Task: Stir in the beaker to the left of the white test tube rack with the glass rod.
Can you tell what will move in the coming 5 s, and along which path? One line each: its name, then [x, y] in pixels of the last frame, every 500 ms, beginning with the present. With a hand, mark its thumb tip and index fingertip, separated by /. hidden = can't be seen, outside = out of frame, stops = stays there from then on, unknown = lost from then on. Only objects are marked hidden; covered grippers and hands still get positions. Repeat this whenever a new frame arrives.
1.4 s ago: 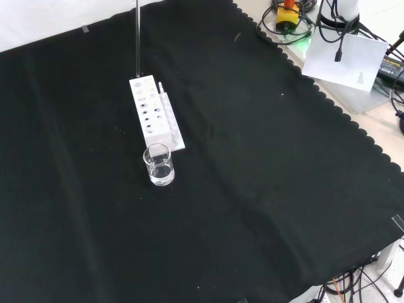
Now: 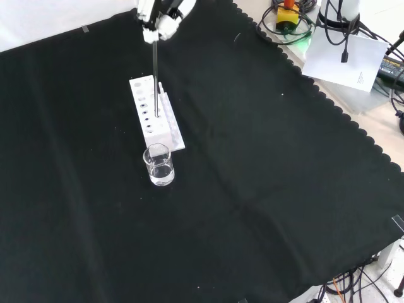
glass rod: [155, 74] [159, 93] [157, 105] [154, 120] [154, 135] [156, 142] [151, 139] [146, 135] stops
white robot hand: [162, 33]/[151, 37] [165, 54]/[155, 59] [162, 68]/[152, 73] [158, 84]/[148, 90] [157, 102]/[147, 109] [158, 110]/[149, 117] [151, 107]/[142, 114] [144, 103]/[134, 110] [144, 106]/[134, 113] [143, 109]/[133, 116] [145, 106]/[135, 113]

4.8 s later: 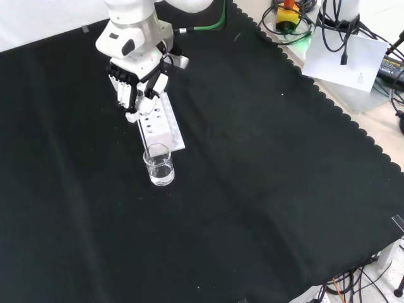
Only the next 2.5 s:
glass rod: [145, 140] [149, 140] [155, 144] [151, 140] [157, 136] [159, 142]
white robot hand: [143, 110]/[133, 117] [149, 109]/[139, 116] [156, 113]/[146, 120] [153, 109]/[143, 116] [159, 105]/[149, 111] [162, 110]/[151, 117]

